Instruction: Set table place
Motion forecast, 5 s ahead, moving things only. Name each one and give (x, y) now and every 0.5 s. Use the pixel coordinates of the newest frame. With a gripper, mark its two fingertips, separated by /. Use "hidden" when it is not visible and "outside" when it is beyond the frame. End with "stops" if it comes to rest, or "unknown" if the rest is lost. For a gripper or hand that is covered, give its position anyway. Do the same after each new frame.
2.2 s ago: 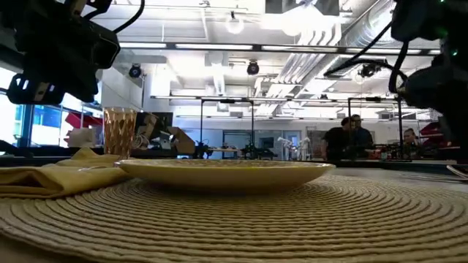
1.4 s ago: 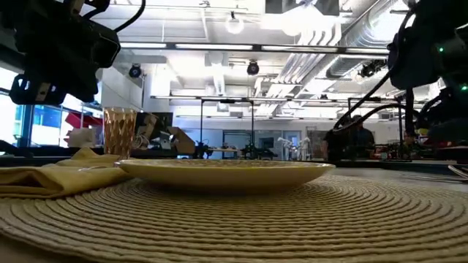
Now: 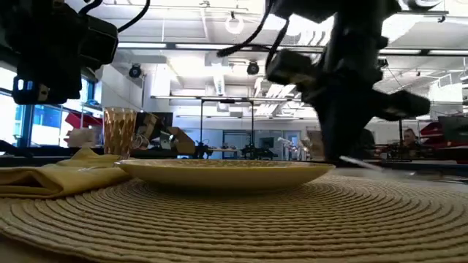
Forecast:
copper spoon: (358, 161) (350, 173) (355, 185) stops
copper table knife: (445, 179) (445, 179) (445, 179) (445, 179) (445, 179) (445, 179) (445, 179) (439, 180) (437, 182) (443, 171) (428, 156)
left gripper: (75, 97)/(79, 89) (64, 89)/(70, 79) (64, 89)/(70, 79) (67, 82)/(75, 73) (81, 70)/(89, 64) (97, 62)/(101, 58) (116, 57)/(113, 54) (117, 56)/(114, 54) (116, 56)/(113, 54) (116, 54)/(113, 52) (118, 51)/(115, 49)
right gripper: (329, 161)/(335, 160) (329, 164)/(337, 164) (324, 167)/(348, 168) (353, 104)/(381, 113) outside outside outside outside outside outside outside

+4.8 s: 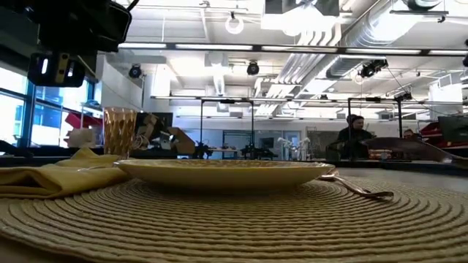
copper spoon: (355, 186) (355, 186) (355, 186) (355, 186) (355, 186) (355, 186) (355, 186) (354, 186) (347, 187) (339, 187) (335, 187)
copper table knife: (436, 153) (417, 160) (406, 185) (406, 185) (406, 185) (409, 186) (412, 186) (414, 187) (411, 188) (408, 189) (407, 190)
yellow plate: (224, 175) (224, 175) (224, 175) (224, 175) (224, 175) (224, 175) (224, 175) (223, 175) (215, 175) (207, 175) (202, 175)
round woven placemat: (238, 218) (238, 218) (238, 218) (238, 218) (238, 218) (238, 218) (238, 218) (236, 218) (230, 219) (224, 219) (221, 220)
left gripper: (117, 51)/(114, 49) (119, 50)/(116, 48) (120, 50)/(117, 47) (117, 49)/(114, 47) (117, 49)/(114, 47) (119, 50)/(116, 48) (121, 51)/(118, 48) (124, 51)/(118, 48) (130, 51)/(109, 42) (136, 52)/(100, 36) (135, 69)/(107, 60)
right gripper: outside (412, 156)/(420, 159) (387, 158)/(398, 159) outside (453, 162)/(465, 165) (431, 167)/(442, 170) (408, 172)/(419, 174) (388, 169)/(398, 172) (377, 140)/(385, 143) (365, 110)/(372, 114) (357, 91)/(363, 95)

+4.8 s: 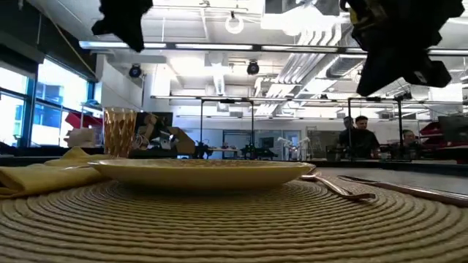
gold faceted cup: (119, 135) (119, 135) (119, 134) (123, 128) (142, 126) (155, 125) (161, 125) stops
left gripper: (139, 52)/(94, 33) (129, 92)/(119, 92) (126, 113)/(122, 112) (132, 107)/(129, 106) (150, 101)/(147, 99) (164, 92)/(163, 89) (172, 80)/(177, 75) (181, 15)/(183, 11) outside outside outside
right gripper: (358, 93)/(364, 96) (356, 87)/(362, 90) (357, 77)/(363, 80) (357, 74)/(363, 78) (347, 80)/(353, 84) (341, 83)/(347, 87) (341, 83)/(347, 87) (361, 64)/(367, 66) outside outside outside

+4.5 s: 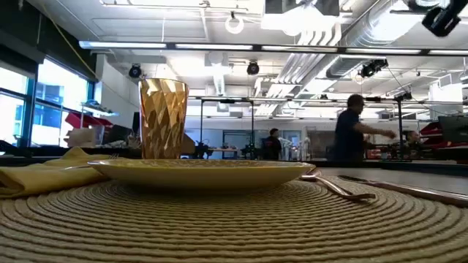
left gripper: outside outside outside outside (105, 16)/(101, 15) (112, 28)/(108, 26) (110, 44)/(106, 41) (110, 54)/(107, 52) stops

